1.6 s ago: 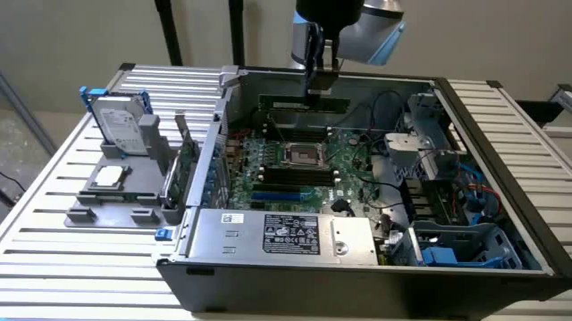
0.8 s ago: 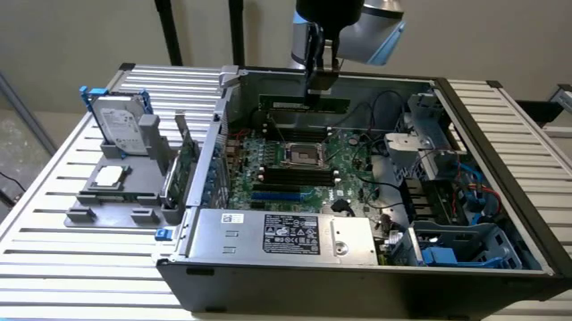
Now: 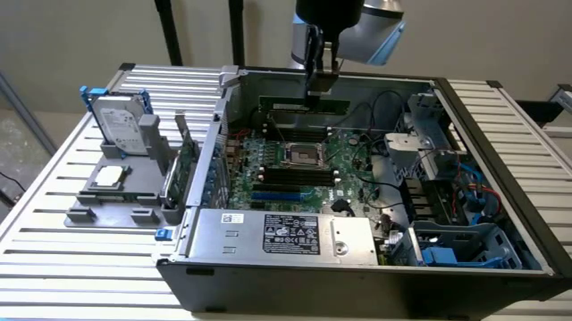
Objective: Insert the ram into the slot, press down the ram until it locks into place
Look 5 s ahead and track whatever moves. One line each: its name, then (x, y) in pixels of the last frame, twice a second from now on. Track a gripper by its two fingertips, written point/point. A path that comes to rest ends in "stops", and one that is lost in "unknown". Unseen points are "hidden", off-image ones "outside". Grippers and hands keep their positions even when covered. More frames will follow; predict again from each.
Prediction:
green RAM stick: (304, 106) (303, 109) (302, 113) (301, 116) (301, 119) (301, 123) (302, 126) (304, 130) (305, 135) (305, 139) (305, 144)
gripper: (310, 100)/(311, 101) (310, 105)/(310, 106) (309, 109)/(309, 110) (308, 111)/(308, 113) (307, 115)/(307, 116) (306, 118)/(307, 119) (308, 122)/(308, 123) (310, 127)/(311, 128) (310, 132)/(310, 133) (310, 137)/(310, 138) (310, 141)/(310, 143)

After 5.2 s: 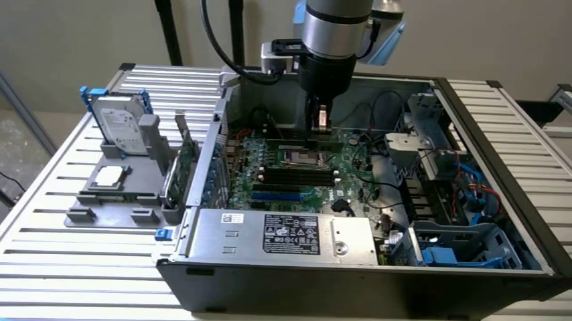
green RAM stick: (305, 145) (304, 150) (303, 154) (302, 159) (302, 162) (302, 166) (301, 168) stops
gripper: (310, 143)/(310, 144) (309, 147)/(309, 148) (308, 151)/(308, 152) (308, 155)/(308, 156) (307, 159)/(308, 160) (307, 162)/(307, 163) (306, 165)/(306, 166) stops

